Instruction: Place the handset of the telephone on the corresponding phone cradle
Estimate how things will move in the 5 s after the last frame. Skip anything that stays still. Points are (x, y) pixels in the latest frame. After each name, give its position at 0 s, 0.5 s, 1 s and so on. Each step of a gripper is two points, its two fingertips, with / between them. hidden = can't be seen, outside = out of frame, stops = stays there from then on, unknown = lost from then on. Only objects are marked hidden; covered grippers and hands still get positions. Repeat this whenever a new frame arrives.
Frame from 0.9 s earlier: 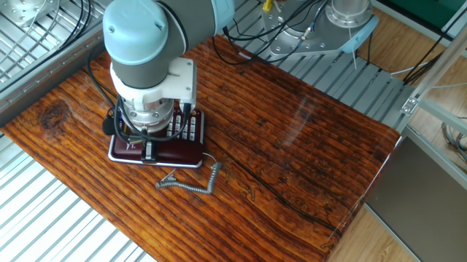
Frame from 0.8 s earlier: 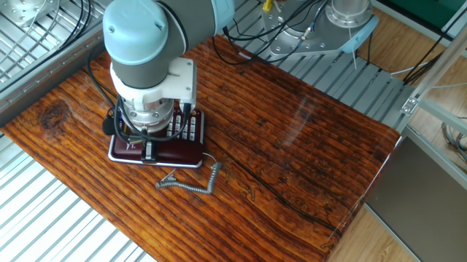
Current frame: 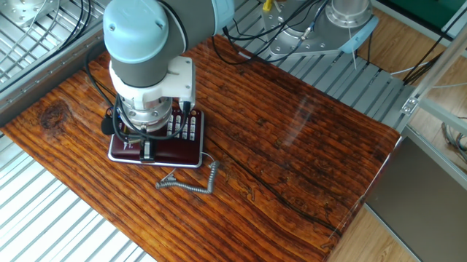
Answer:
gripper: (152, 146)/(152, 147) (154, 141)/(153, 151) (153, 143)/(153, 152) (153, 140)/(152, 154) (152, 140)/(152, 154) (152, 137)/(151, 155) (152, 137)/(151, 156) (152, 134)/(151, 158) (152, 133)/(151, 158) (152, 127)/(151, 155) (148, 123)/(146, 153)

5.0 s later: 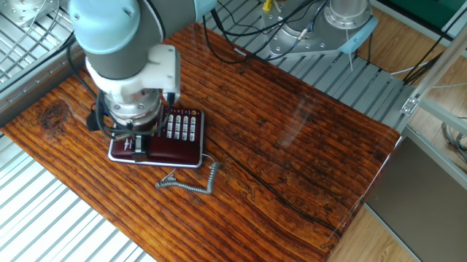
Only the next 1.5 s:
gripper: (148, 123)/(146, 153) (135, 132)/(135, 133) (133, 137)/(132, 137) (108, 147)/(108, 146)

